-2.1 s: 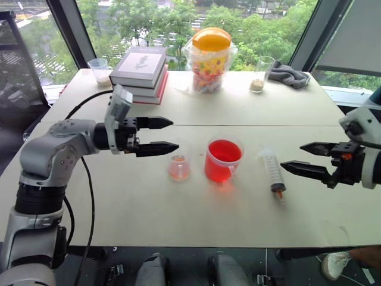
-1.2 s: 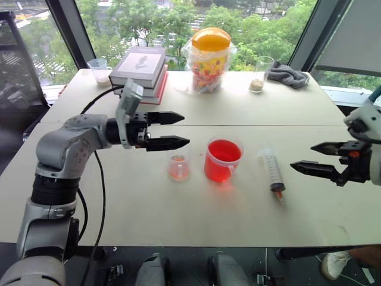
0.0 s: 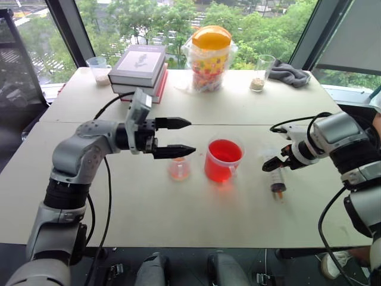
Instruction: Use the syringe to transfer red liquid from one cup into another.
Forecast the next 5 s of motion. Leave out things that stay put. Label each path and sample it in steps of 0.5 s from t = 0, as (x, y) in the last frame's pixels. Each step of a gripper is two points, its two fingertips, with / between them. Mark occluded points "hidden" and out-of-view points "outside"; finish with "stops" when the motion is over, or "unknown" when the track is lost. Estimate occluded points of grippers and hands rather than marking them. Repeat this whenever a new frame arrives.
large clear plastic syringe: (273, 170) (282, 172) (266, 97) (246, 105) (233, 124) (233, 128) (234, 128) (235, 126) (236, 121) (235, 119) (229, 115)
left gripper: (196, 149)/(192, 123) (197, 149)/(192, 123) (192, 135)/(189, 110) (194, 127)/(191, 102) (214, 113)/(210, 89) (242, 107)/(237, 87) (251, 107)/(248, 98) (252, 99)/(250, 95) (253, 90)/(251, 87) (253, 86)/(251, 81) (242, 85)/(238, 73)
right gripper: (262, 169)/(279, 155) (267, 167)/(274, 154) (251, 98)/(266, 90) (229, 107)/(251, 102) (219, 126)/(239, 121) (219, 131)/(239, 125) (220, 133)/(240, 126) (221, 131)/(241, 125) (222, 127)/(241, 121) (220, 128)/(239, 122) (215, 129)/(234, 121)

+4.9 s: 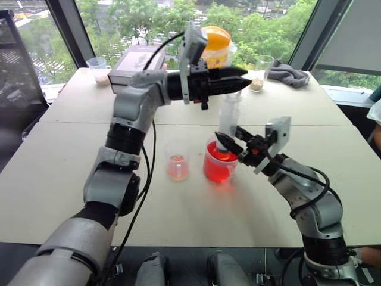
large clear plastic syringe: (229, 118) (230, 105) (198, 86) (183, 106) (179, 120) (178, 123) (177, 124) (176, 122) (184, 115) (219, 97) (271, 91)
left gripper: (252, 82)/(248, 71) (205, 96)/(199, 78) (170, 94)/(161, 75) (178, 80)/(170, 62) (191, 80)/(185, 65) (192, 88)/(189, 80) (191, 94)/(190, 90) (190, 94)/(189, 89) (176, 113)/(170, 96) (172, 133)/(166, 113) (181, 137)/(176, 115)
right gripper: (214, 132)/(233, 125) (215, 118)/(235, 109) (183, 101)/(203, 93) (171, 118)/(189, 109) (168, 129)/(185, 120) (167, 131)/(184, 122) (166, 131)/(183, 122) (166, 129)/(182, 119) (173, 120)/(190, 111) (206, 99)/(222, 92) (258, 89)/(271, 82)

